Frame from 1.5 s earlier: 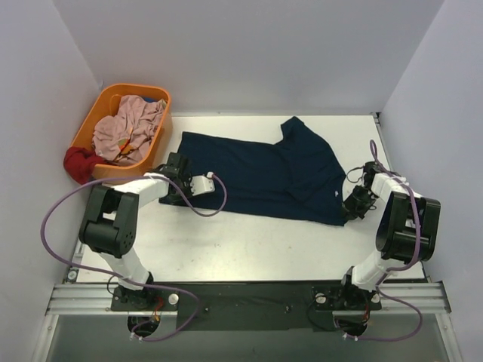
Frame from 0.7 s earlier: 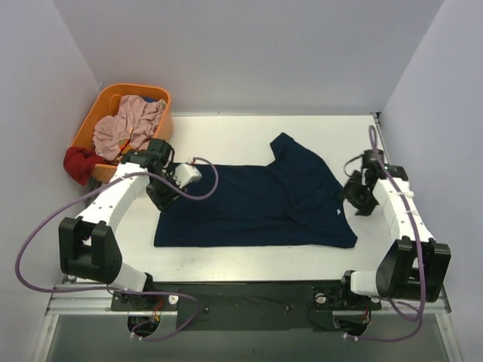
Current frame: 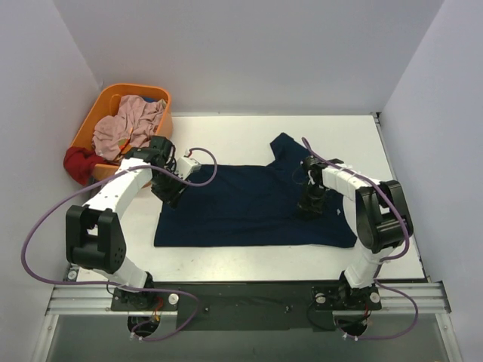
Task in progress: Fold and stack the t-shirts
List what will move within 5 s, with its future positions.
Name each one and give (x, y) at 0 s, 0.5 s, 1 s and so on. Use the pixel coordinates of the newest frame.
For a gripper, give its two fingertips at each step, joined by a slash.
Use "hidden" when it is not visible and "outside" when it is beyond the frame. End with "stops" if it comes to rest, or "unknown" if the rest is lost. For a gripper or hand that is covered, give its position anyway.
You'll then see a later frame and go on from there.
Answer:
navy t-shirt: (261, 201) (261, 201) (261, 201) (263, 201) (266, 200) (269, 199) (270, 198) (270, 199) (271, 198) (270, 199) (266, 207)
robot's left gripper: (169, 202)/(176, 208) (169, 201)/(176, 208) (168, 197)/(176, 204) (171, 163)/(179, 168) (175, 163)/(184, 168) (183, 156)/(191, 160) (194, 149)/(201, 152) (199, 148)/(204, 149) (199, 153)/(199, 153) (196, 146)/(196, 146) (183, 164)/(183, 164)
robot's right gripper: (300, 218)/(303, 219) (295, 205)/(298, 206) (300, 196)/(304, 197) (311, 142)/(323, 145) (323, 163)/(325, 163) (338, 162)/(350, 166) (316, 126)/(328, 133) (316, 137)/(319, 140) (311, 139)/(312, 140) (315, 132)/(317, 133) (332, 184)/(333, 185)

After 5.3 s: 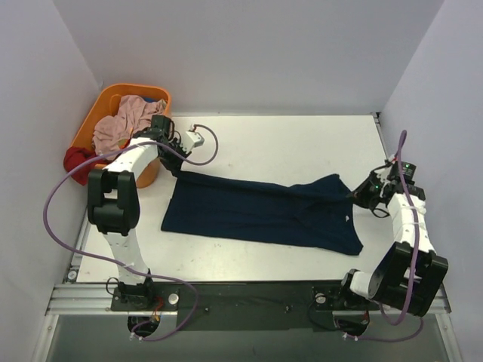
robot's left gripper: (180, 169)/(180, 169) (181, 159)/(181, 159) (176, 186)/(176, 194) (177, 191)/(175, 200) (178, 195)/(178, 195) (176, 154)/(176, 154) (172, 181)/(172, 181) (174, 169)/(175, 181) (257, 173)/(255, 179) (296, 207)/(295, 212) (296, 203)/(295, 207)
robot's right gripper: (345, 196)/(346, 198) (347, 188)/(348, 190) (342, 214)/(343, 215) (341, 213)/(342, 215) (341, 211)/(343, 213) (347, 169)/(348, 170) (336, 207)/(337, 208) (334, 209)/(336, 211) (334, 198)/(335, 200) stops

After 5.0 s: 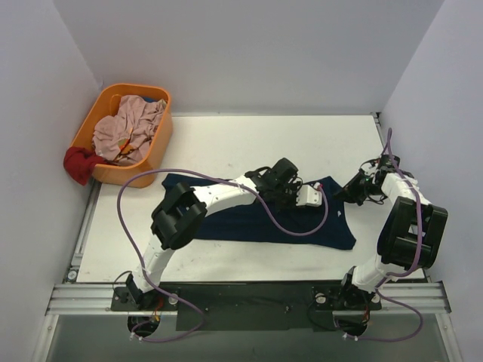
robot's left gripper: (296, 204)/(295, 208) (294, 206)/(294, 210) (292, 208)/(292, 208) (293, 198)/(293, 198) (296, 203)/(296, 204) (296, 207)/(296, 214) (294, 207)/(294, 212) (293, 208)/(293, 208) (288, 205)/(288, 205) (280, 212)/(280, 212) (273, 218)/(273, 218)
robot's right gripper: (333, 195)/(334, 197) (333, 195)/(334, 197) (333, 195)/(334, 197) (333, 195)/(334, 197) (333, 195)/(334, 197) (333, 195)/(334, 196) (333, 195)/(334, 196) (334, 194)/(335, 196) (334, 194)/(335, 196) (325, 223)/(326, 224) (324, 225)/(329, 232)

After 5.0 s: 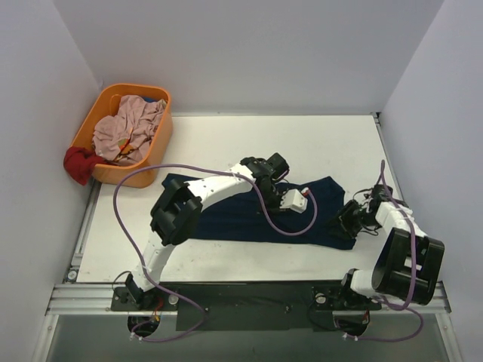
navy t-shirt: (257, 212) (257, 212) (257, 212) (257, 212) (259, 207) (265, 192) (268, 189) (270, 193) (271, 207) (274, 207) (276, 207)
robot's left gripper: (273, 218)/(273, 218) (273, 205)/(271, 216) (186, 170)/(192, 177) (180, 189)/(181, 192) (183, 208)/(186, 215) (187, 212)/(192, 219) (196, 215)/(201, 222) (211, 233)/(211, 233) (209, 250)/(210, 256) (200, 234)/(202, 243) (225, 254)/(220, 263)
robot's right gripper: (324, 224)/(329, 232) (343, 195)/(354, 206) (347, 228)/(357, 242) (346, 238)/(347, 240) (351, 192)/(352, 194) (337, 147)/(338, 149) (337, 129)/(344, 144) (347, 124)/(358, 139) (291, 221)/(309, 229) (276, 255)/(281, 257) (289, 251)/(294, 255)

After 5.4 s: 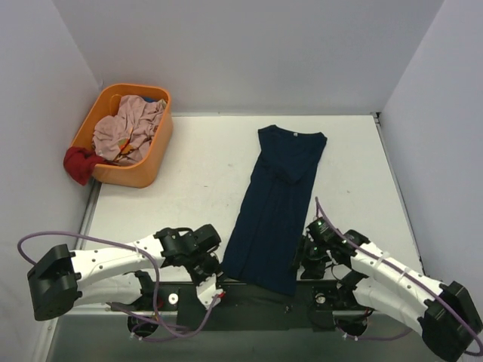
navy t-shirt: (278, 207) (278, 206) (281, 199) (286, 181) (287, 174) (286, 174) (285, 173) (286, 171) (287, 170) (289, 171) (286, 190)
robot's left gripper: (222, 277)/(213, 284) (229, 268)/(224, 272) (242, 241)/(242, 241) (257, 192)/(257, 192) (264, 170)/(264, 170) (260, 171)/(260, 171) (251, 135)/(257, 153) (255, 195)/(249, 211) (252, 201)/(249, 209) (247, 197)/(247, 197) (233, 213)/(233, 213)
robot's right gripper: (288, 271)/(300, 277) (284, 281)/(288, 283) (293, 249)/(294, 250) (312, 199)/(313, 200) (308, 190)/(309, 192) (304, 185)/(308, 189) (311, 162)/(318, 169) (306, 201)/(315, 206) (296, 218)/(303, 223) (306, 219)/(307, 220) (294, 242)/(296, 243)

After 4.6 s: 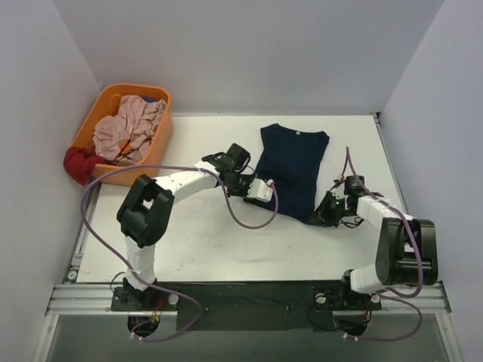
navy t-shirt: (289, 171) (284, 192) (278, 198) (278, 198) (276, 194) (280, 193) (283, 192) (278, 191) (269, 197) (259, 201) (255, 219)
robot's left gripper: (246, 195)/(246, 195) (231, 218)/(231, 218) (236, 191)/(234, 199) (257, 196)/(257, 196) (255, 182)/(256, 184) (240, 188)/(236, 203) (234, 212)/(224, 226) (224, 219)/(224, 219) (218, 229)/(218, 229) (209, 236)/(209, 236) (206, 225)/(206, 225)
robot's right gripper: (307, 221)/(309, 222) (294, 248)/(296, 249) (306, 226)/(310, 229) (293, 206)/(294, 207) (300, 199)/(301, 200) (269, 207)/(279, 203) (263, 252)/(272, 241) (255, 254)/(261, 238) (259, 270)/(259, 253) (258, 264)/(259, 262) (268, 251)/(269, 249)

